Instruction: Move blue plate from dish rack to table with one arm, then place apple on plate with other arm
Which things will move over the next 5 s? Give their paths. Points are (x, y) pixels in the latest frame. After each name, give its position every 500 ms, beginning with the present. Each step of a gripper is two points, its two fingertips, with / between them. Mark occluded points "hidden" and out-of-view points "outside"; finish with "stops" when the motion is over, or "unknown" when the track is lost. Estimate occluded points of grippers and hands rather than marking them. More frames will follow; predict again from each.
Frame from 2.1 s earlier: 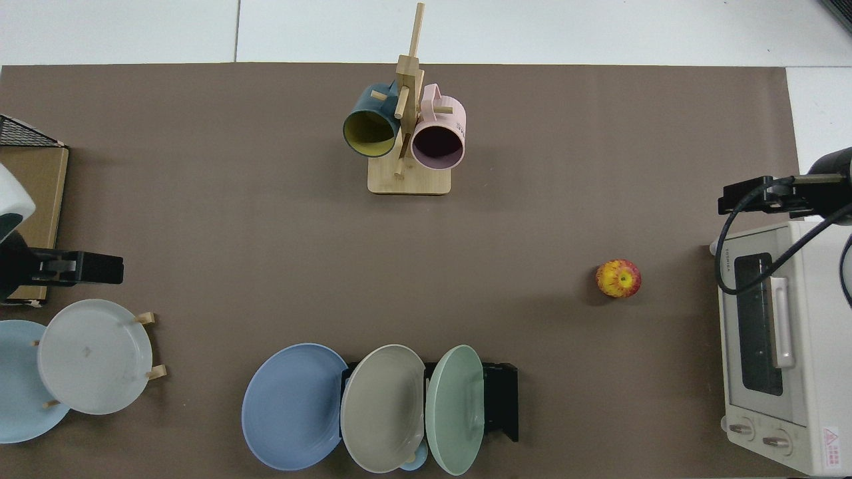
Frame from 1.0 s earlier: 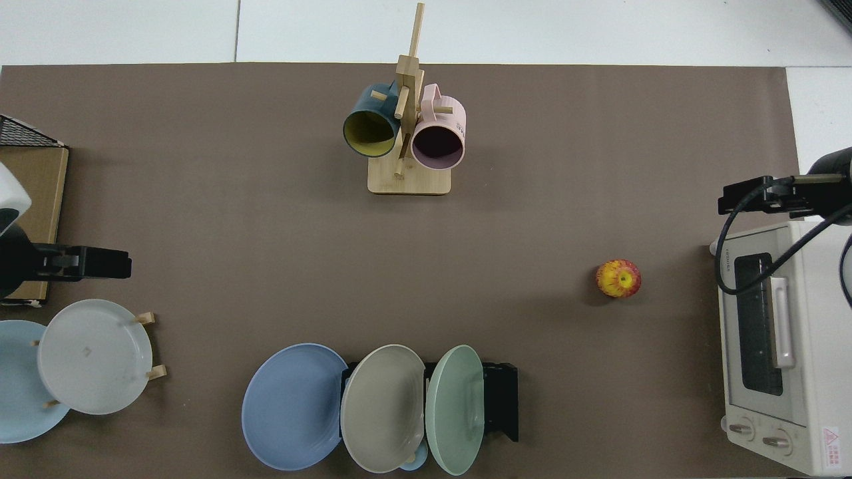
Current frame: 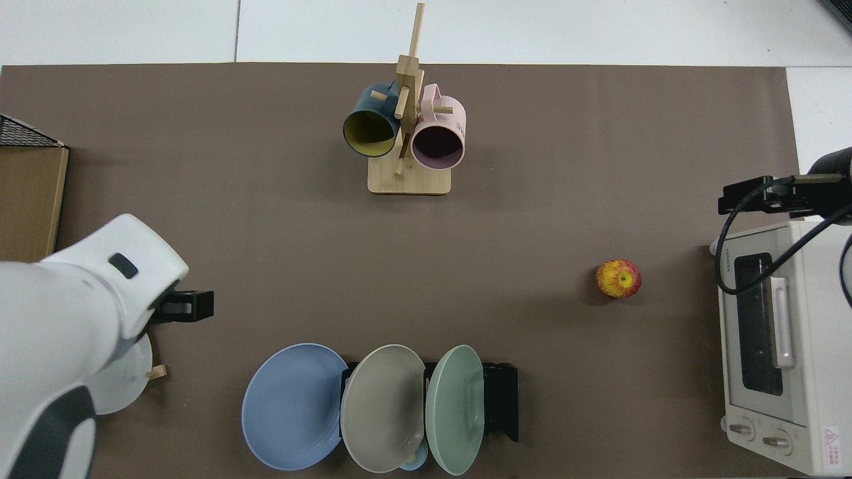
blue plate: (294, 406) (294, 406) (294, 406) (294, 406) (295, 406) (295, 403) (284, 385) (285, 332) (346, 254) (404, 260) (422, 280)
red-yellow apple: (618, 278) (618, 278) (618, 278) (618, 278) (618, 278) (618, 278) (622, 275) (641, 262) (662, 249) stops
robot's left gripper: (191, 298)/(108, 300) (260, 351)/(191, 359) (267, 374)/(203, 380) (276, 390)/(218, 393) (262, 394)/(237, 396) (252, 398)/(247, 399) (243, 407)/(239, 408) (223, 346)/(218, 347) (289, 269)/(285, 271) (357, 271)/(354, 272) (378, 289)/(375, 290)
robot's right gripper: (792, 210)/(725, 207) (792, 210)/(725, 207) (786, 210)/(719, 208) (715, 238)/(655, 239) (667, 268)/(616, 267) (647, 277)/(600, 276) (629, 277)/(594, 277) (656, 260)/(616, 260) (675, 247)/(633, 247) stops

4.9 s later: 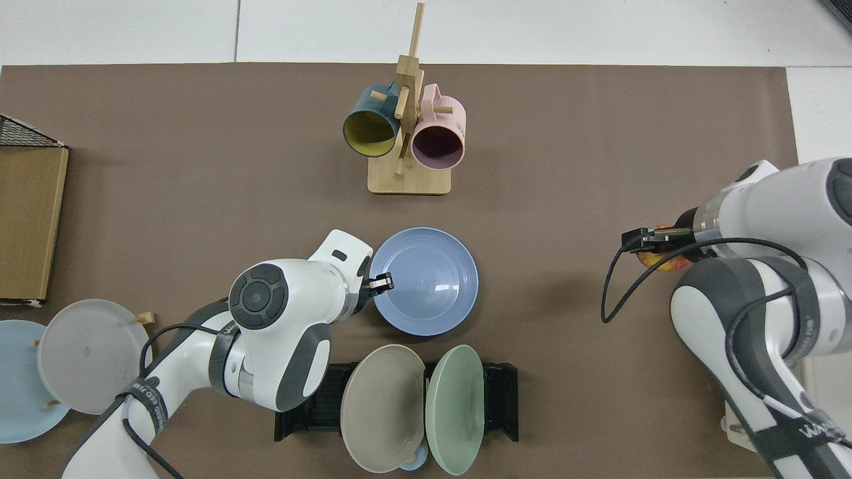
red-yellow apple: (662, 249) (662, 249) (654, 251) (584, 261) (489, 269) (422, 281) stops
robot's left gripper: (378, 290)/(376, 291) (367, 276)/(346, 279) (297, 250)/(239, 251) (173, 247)/(96, 250) (144, 248)/(68, 247) (155, 250)/(81, 249) (156, 250)/(83, 249) stops
robot's right gripper: (674, 248)/(633, 248) (674, 248)/(633, 248) (671, 250)/(629, 250) (584, 263)/(542, 257) (497, 271)/(458, 261) (439, 285)/(403, 273) (436, 284)/(402, 273) (447, 276)/(400, 260) (537, 225)/(480, 216) (683, 187)/(625, 190) (734, 210)/(673, 215)

